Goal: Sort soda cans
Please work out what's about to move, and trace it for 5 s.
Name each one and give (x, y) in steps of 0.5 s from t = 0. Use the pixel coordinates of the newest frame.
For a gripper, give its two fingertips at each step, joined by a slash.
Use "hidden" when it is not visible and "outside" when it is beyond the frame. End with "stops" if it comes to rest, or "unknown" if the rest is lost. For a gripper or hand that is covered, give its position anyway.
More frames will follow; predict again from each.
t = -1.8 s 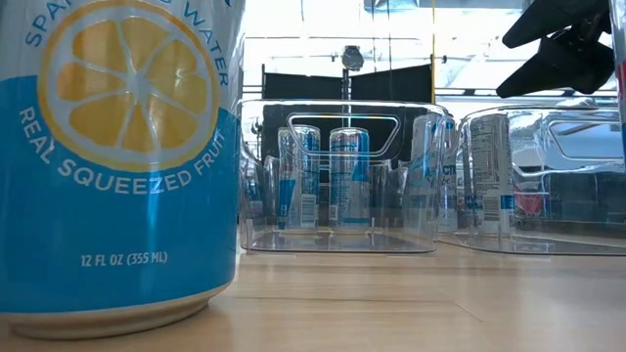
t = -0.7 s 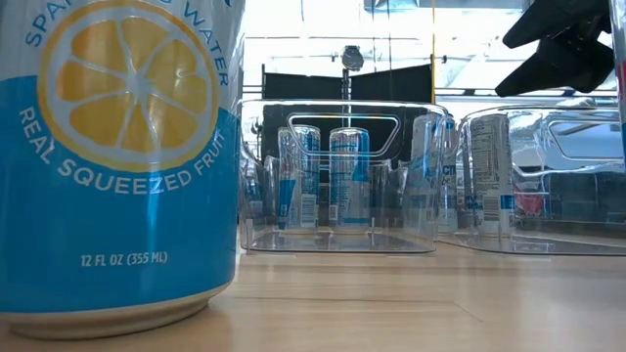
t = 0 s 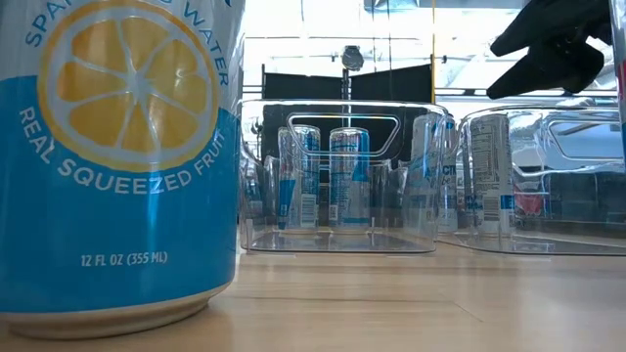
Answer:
robot's left gripper: (170, 71)/(189, 35) (187, 123)/(203, 102) (192, 157)/(207, 145) (198, 171)/(215, 161) (201, 171)/(217, 164) (200, 172)/(215, 156) (198, 145)/(213, 138) (178, 95)/(191, 78) (96, 9)/outside outside outside

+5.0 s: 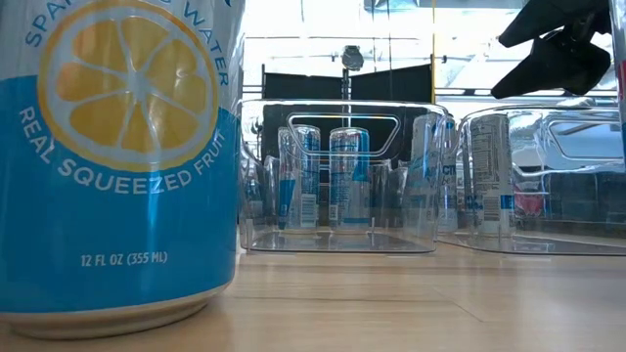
robot's left gripper: outside outside outside outside (42, 33)/outside (25, 52)/outside (21, 7)/outside outside (134, 49)/(130, 38) (137, 122)/(137, 116) (142, 150)/(146, 146)

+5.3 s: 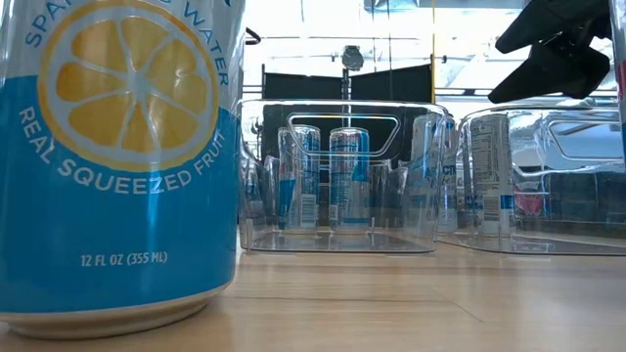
robot's left gripper: (142, 150)/(146, 146) (145, 150)/(150, 144) (105, 151)/(107, 148) (125, 108)/(136, 94) (191, 16)/outside outside outside (225, 26)/outside (227, 25)/outside outside outside
robot's right gripper: (495, 50)/(489, 97) (495, 49)/(489, 97) (495, 48)/(489, 97) (494, 39)/(487, 92) (502, 37)/(492, 93) stops

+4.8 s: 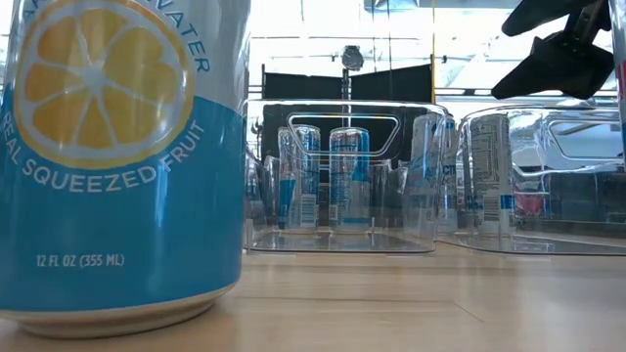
blue and white lemon Spindrift can: (124, 158) (135, 156) (145, 153) (152, 150) (156, 149) (160, 147) (198, 56) (256, 27) (228, 42) (201, 56) (188, 138)
robot's left gripper: outside (211, 12)/outside (217, 62)/outside (214, 68)/outside (213, 65)/outside (215, 61)/outside outside outside outside (205, 30)/(204, 21) (190, 106)/(190, 99)
robot's right gripper: (501, 33)/(492, 92) (500, 33)/(492, 92) (500, 33)/(492, 92) (500, 33)/(492, 92) (500, 33)/(492, 92) (500, 33)/(492, 92) (500, 33)/(492, 92) (501, 33)/(492, 92) (502, 46)/(493, 100) (524, 55)/(511, 114) (523, 33)/(506, 100)

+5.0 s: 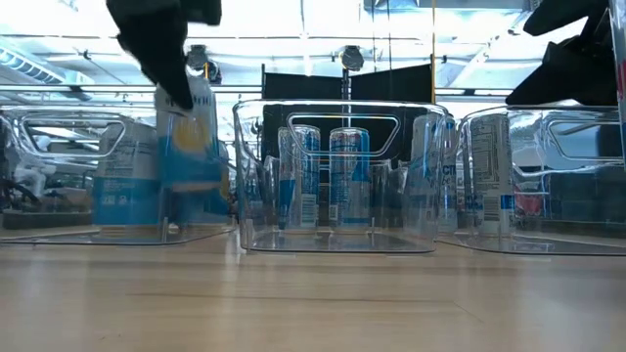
blue and white lemon Spindrift can: (188, 136) (186, 166) (183, 174) stops
robot's left gripper: (191, 102)/(191, 94) (187, 144)/(193, 138) (185, 151)/(193, 146) stops

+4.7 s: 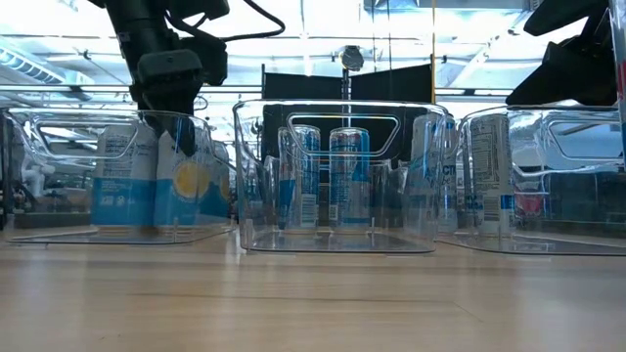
robot's left gripper: (183, 153)/(192, 145) (183, 153)/(192, 145) (186, 130)/(195, 115) (189, 61)/(198, 17) (169, 27)/outside (183, 65)/(152, 23) (168, 93)/(99, 77) (160, 65)/(58, 8) (165, 62)/outside stops
robot's right gripper: (523, 33)/(507, 101) (523, 33)/(507, 101) (524, 33)/(506, 100) (524, 33)/(506, 100) (511, 38)/(500, 103) outside outside (568, 0)/(552, 45) outside/(560, 13) outside outside

